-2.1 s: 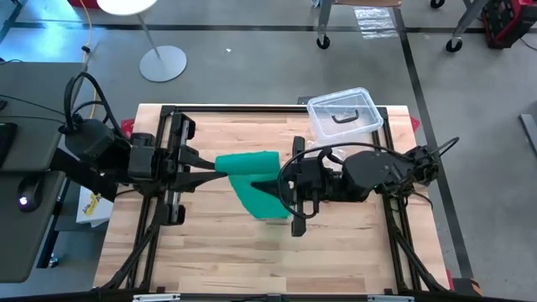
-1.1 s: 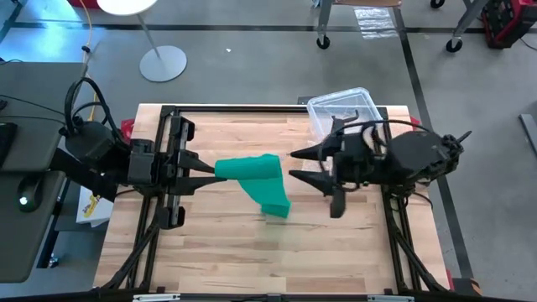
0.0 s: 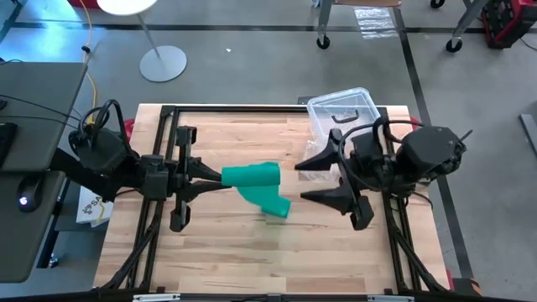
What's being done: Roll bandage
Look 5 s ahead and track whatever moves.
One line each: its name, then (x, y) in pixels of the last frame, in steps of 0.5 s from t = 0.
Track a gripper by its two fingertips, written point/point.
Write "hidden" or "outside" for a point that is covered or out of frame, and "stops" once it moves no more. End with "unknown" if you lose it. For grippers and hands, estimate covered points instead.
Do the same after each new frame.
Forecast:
green bandage: (258, 185) (258, 185) (258, 185) (258, 185) (258, 185) (258, 184) (258, 183) (257, 184) (260, 185) (266, 188) (268, 192)
robot's left gripper: (232, 183)/(232, 184) (232, 183)/(232, 184) (232, 183)/(232, 184) (232, 183)/(232, 184) (232, 183)/(232, 184) (232, 183)/(232, 184) (234, 184)/(234, 185) (234, 187)/(234, 187) (228, 174)/(226, 187) (223, 168)/(222, 181) (249, 175)/(248, 191)
robot's right gripper: (301, 195)/(295, 170) (296, 191)/(292, 166) (287, 198)/(283, 171) (294, 201)/(288, 175) (287, 199)/(281, 173) (281, 205)/(275, 179) (274, 197)/(269, 171) (266, 180)/(266, 173) (272, 180)/(272, 179) (286, 198)/(286, 197) (288, 196)/(288, 195)

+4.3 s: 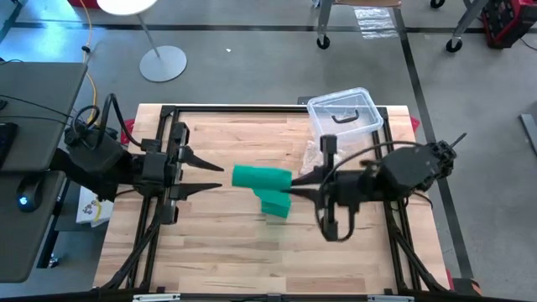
green bandage: (264, 186) (267, 190) (269, 194) (271, 196) (276, 190) (278, 189) (280, 189) (282, 189) stops
robot's left gripper: (223, 170)/(222, 184) (237, 173)/(237, 187) (257, 168)/(256, 188) (287, 173)/(289, 185) (279, 169)/(279, 169) (276, 177)/(276, 177) (278, 182)/(278, 194) (242, 177)/(241, 192) (252, 163)/(252, 176) (257, 173)/(254, 185) (270, 168)/(268, 175)
robot's right gripper: (282, 189)/(282, 189) (287, 198)/(287, 197) (289, 196)/(289, 195) (290, 203)/(290, 203) (301, 200)/(301, 199) (310, 191)/(310, 191) (304, 186)/(304, 186) (303, 189)/(303, 189) (303, 185)/(303, 185) stops

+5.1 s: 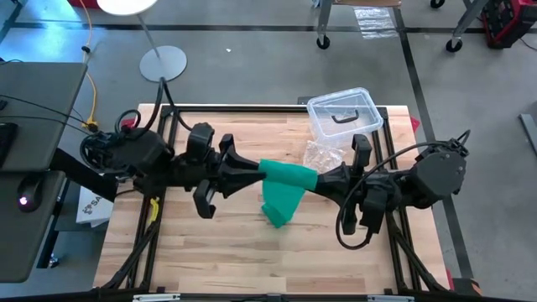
green bandage: (285, 187) (272, 174) (267, 171) (268, 174) (275, 174) (281, 173) (278, 176) (275, 179) (275, 176) (274, 173) (271, 180)
robot's left gripper: (271, 169)/(270, 173) (256, 159)/(256, 160) (237, 144)/(237, 144) (239, 164)/(239, 164) (247, 193)/(247, 193) (250, 190)/(250, 190) (248, 191)/(248, 192) (241, 193)/(240, 193) (235, 187)/(235, 187) stops
robot's right gripper: (303, 184)/(303, 184) (301, 189)/(302, 176) (298, 172)/(302, 153) (275, 163)/(278, 151) (290, 130)/(290, 130) (313, 140)/(313, 140) (310, 115)/(310, 115) (293, 144)/(293, 144) (300, 145)/(300, 145) (298, 128)/(298, 128) (285, 148)/(285, 148)

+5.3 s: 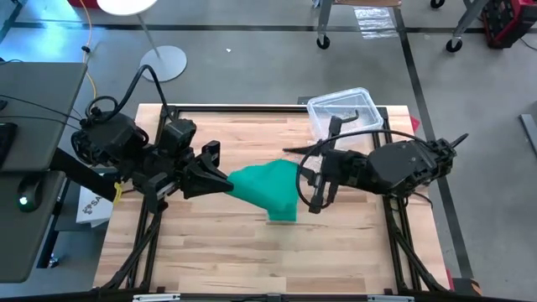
green bandage: (268, 186) (273, 185) (272, 191) (268, 180) (266, 176) (268, 176) (266, 180) (263, 186) (262, 191) (261, 199) (259, 199)
robot's left gripper: (234, 188)/(234, 189) (236, 185)/(235, 186) (239, 179)/(238, 179) (241, 160)/(240, 160) (238, 151)/(238, 151) (239, 159)/(239, 159) (236, 184)/(235, 184) (224, 187)/(224, 187) (235, 213)/(234, 213) (227, 218)/(226, 218) (226, 217)/(225, 218)
robot's right gripper: (282, 158)/(284, 149) (295, 159)/(300, 141) (291, 173)/(298, 142) (277, 179)/(281, 146) (255, 176)/(261, 145) (247, 147)/(248, 144) (249, 140)/(249, 139) (261, 155)/(261, 155) (266, 130)/(266, 130) (254, 153)/(254, 153) (260, 159)/(263, 142)

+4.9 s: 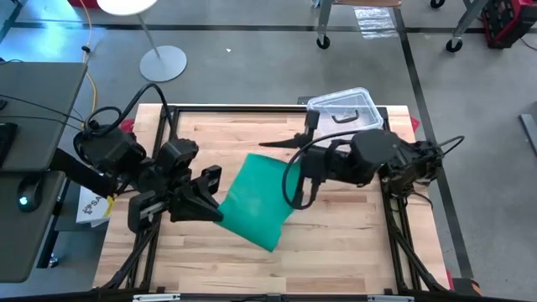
green bandage: (258, 200) (262, 197) (264, 195) (258, 200) (262, 194) (263, 192) (263, 189) (266, 174) (269, 168) (268, 172) (266, 174)
robot's left gripper: (226, 218)/(225, 219) (223, 198)/(222, 198) (226, 192)/(225, 193) (227, 190)/(226, 190) (231, 182)/(231, 182) (232, 181)/(231, 182) (232, 181)/(231, 181) (233, 186)/(232, 187) (233, 190)/(233, 190) (230, 187)/(230, 188) (230, 159)/(230, 160)
robot's right gripper: (258, 156)/(260, 145) (284, 176)/(288, 150) (293, 174)/(302, 145) (286, 182)/(291, 159) (299, 202)/(298, 174) (275, 175)/(277, 164) (275, 166)/(275, 165) (285, 133)/(285, 133) (292, 108)/(292, 108) (282, 146)/(282, 146) (282, 176)/(282, 176)

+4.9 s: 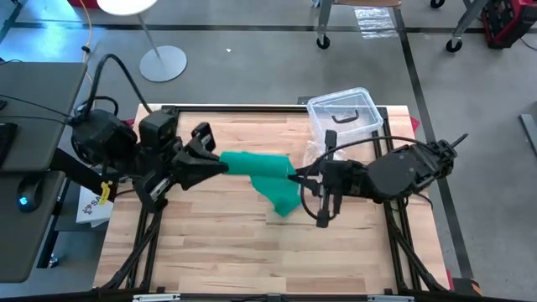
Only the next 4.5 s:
green bandage: (266, 176) (266, 172) (266, 183) (266, 188) (266, 189) (265, 190) (264, 190) (261, 189) (264, 189) (267, 190)
robot's left gripper: (229, 166)/(229, 167) (234, 157)/(234, 157) (243, 175)/(243, 176) (243, 178)/(243, 179) (241, 187)/(241, 187) (243, 188)/(243, 188) (246, 188)/(246, 189) (240, 178)/(238, 192) (227, 170)/(224, 184) (246, 174)/(243, 185)
robot's right gripper: (283, 174)/(283, 174) (276, 185)/(276, 185) (274, 196)/(274, 196) (286, 208)/(283, 187) (298, 195)/(294, 174) (290, 202)/(284, 183) (278, 188)/(276, 173) (274, 176)/(274, 176) (283, 183)/(283, 183) (285, 184)/(285, 184)

